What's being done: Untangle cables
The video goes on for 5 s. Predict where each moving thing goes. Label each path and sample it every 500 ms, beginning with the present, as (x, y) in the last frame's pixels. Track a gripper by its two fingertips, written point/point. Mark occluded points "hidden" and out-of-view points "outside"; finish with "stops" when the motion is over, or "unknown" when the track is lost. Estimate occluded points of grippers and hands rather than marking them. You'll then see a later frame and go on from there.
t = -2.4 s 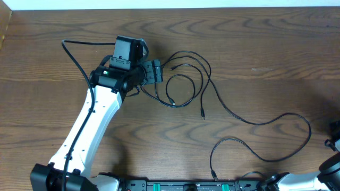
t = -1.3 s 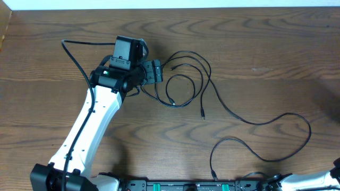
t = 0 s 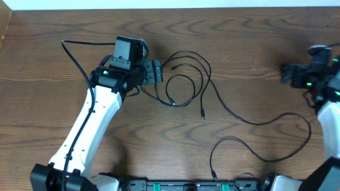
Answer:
long black cable: (232, 113) (232, 113) (232, 113) (232, 111) (225, 96) (215, 71) (236, 65) (242, 63) (245, 63) stops
short black cable: (186, 81) (186, 81) (186, 81) (186, 81) (187, 80) (192, 75) (205, 68) (210, 70) stops
robot's left gripper: (139, 72)/(161, 70) (139, 72)/(161, 70) (139, 72)/(161, 70) (139, 72)/(161, 70) (139, 72)/(161, 70) (139, 72)/(161, 70) (139, 72)/(161, 70) (139, 72)/(161, 70) (139, 72)/(161, 69) (164, 46)/(184, 50) (186, 50)/(204, 56)
robot's right gripper: (279, 66)/(305, 68) (227, 84)/(247, 79) (207, 94)/(224, 86) (213, 94)/(213, 94) (213, 43)/(213, 43) outside outside outside outside outside outside

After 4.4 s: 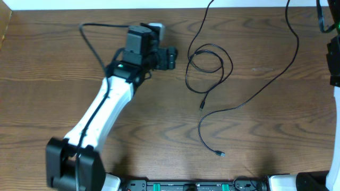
long black cable: (245, 63) (245, 63) (245, 63) (244, 63) (244, 63) (245, 64) (247, 66) (255, 72) (264, 78) (273, 85) (280, 93)
short black cable: (208, 71) (208, 71) (207, 71) (207, 71) (207, 71) (200, 69) (189, 67) (186, 67) stops
robot's left gripper: (157, 49)/(178, 52) (185, 51)/(203, 57) (185, 49)/(196, 53) (186, 49)/(193, 51) (186, 48)/(195, 51) (189, 49)/(190, 50) outside outside (208, 24)/(209, 25) (242, 61)/(245, 63) (233, 55)/(250, 71)

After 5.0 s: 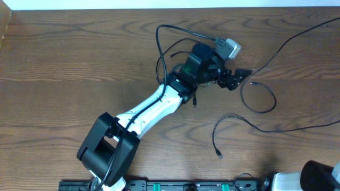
robot's left gripper: (233, 55)/(250, 71) (192, 60)/(211, 68) (166, 67)/(187, 72) (145, 62)/(170, 69) stops
robot's right gripper: outside outside (292, 45)/(301, 44) (258, 68)/(272, 61) (237, 89)/(248, 78) (233, 103)/(244, 90) (240, 99)/(258, 80) (235, 116)/(249, 97) (234, 123)/(247, 104) (240, 122)/(254, 104) (238, 117)/(254, 98)

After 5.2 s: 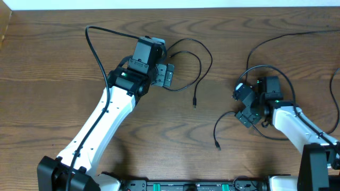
long black cable: (283, 92) (284, 90) (285, 83) (309, 81) (329, 90) (331, 95) (330, 98) stops
robot's right gripper: (239, 115)/(256, 99) (240, 109)/(245, 103) (247, 93)/(247, 93) (294, 93)/(294, 93) outside outside outside outside (272, 76)/(294, 83) (219, 79)/(240, 81) (204, 82)/(221, 91)

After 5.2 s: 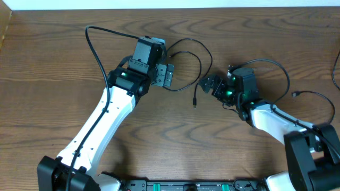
short black cable: (185, 67) (185, 67) (185, 67) (185, 67) (195, 66) (245, 58) (296, 52) (335, 55) hidden (333, 60) (328, 71)
robot's right gripper: (200, 80)/(214, 91) (195, 79)/(207, 91) (191, 74)/(199, 86) (189, 83)/(191, 85) (192, 80)/(192, 80) (217, 59)/(217, 59) (298, 40)/(298, 40) outside outside outside outside

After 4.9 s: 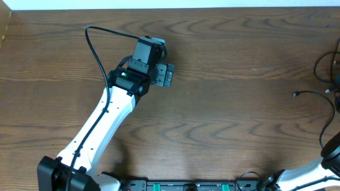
robot's right gripper: outside outside outside (292, 81)/(314, 92) (239, 85)/(262, 85) stops

